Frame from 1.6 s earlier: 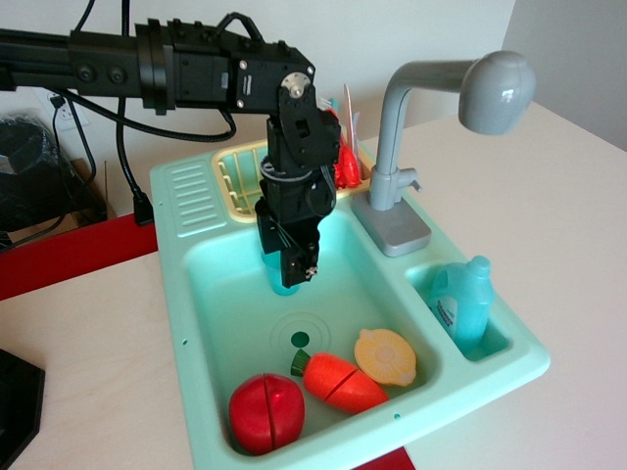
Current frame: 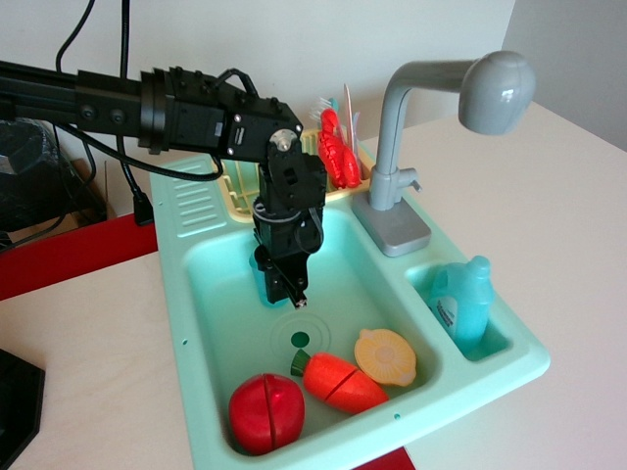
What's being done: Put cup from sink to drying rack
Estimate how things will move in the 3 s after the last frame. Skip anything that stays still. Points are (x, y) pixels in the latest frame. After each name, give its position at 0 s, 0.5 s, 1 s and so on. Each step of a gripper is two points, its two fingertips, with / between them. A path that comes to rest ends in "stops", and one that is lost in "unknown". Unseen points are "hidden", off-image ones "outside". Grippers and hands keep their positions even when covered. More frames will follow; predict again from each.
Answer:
teal plastic cup: (272, 276) (288, 216) (281, 128) (262, 132) (263, 152) (267, 176) (267, 185)
black robot gripper: (276, 300)/(268, 276) (295, 239)/(285, 218) (292, 149)/(281, 130) (272, 150)/(262, 132) (272, 168)/(263, 151) (275, 190)/(265, 172) (275, 192)/(259, 172)

